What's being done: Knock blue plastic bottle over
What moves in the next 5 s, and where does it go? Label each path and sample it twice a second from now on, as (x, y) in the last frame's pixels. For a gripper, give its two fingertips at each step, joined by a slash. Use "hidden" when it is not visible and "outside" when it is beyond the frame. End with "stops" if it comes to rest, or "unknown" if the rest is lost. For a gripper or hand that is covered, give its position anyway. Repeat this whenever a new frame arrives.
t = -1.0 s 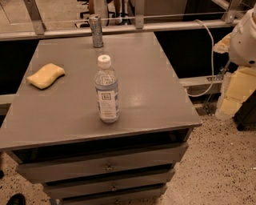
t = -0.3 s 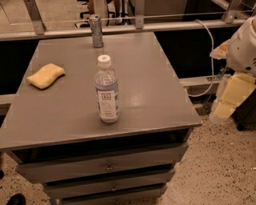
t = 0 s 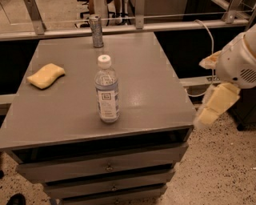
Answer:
clear plastic bottle with blue and white label: (107, 91) (107, 91) (107, 91) (107, 91) (107, 91) (107, 91) (107, 91) (100, 86) (89, 86) (59, 94) (55, 94)
robot gripper with yellow fingers: (198, 125)/(201, 63) (168, 125)/(177, 69) (147, 121)/(162, 70) (133, 120)/(150, 68) (118, 119)/(139, 67) (102, 121)/(125, 70) (90, 121)/(113, 72) (81, 112)/(106, 69) (75, 103)/(102, 65) (75, 97)/(102, 62) (84, 94)/(109, 59)

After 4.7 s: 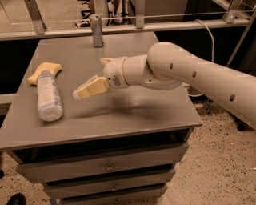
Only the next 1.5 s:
clear plastic bottle with blue and white label: (48, 96) (58, 93) (68, 91) (74, 89)
robot gripper with yellow fingers: (76, 95)/(102, 60) (88, 94)/(112, 58) (100, 92)/(123, 55) (108, 91)/(130, 54)

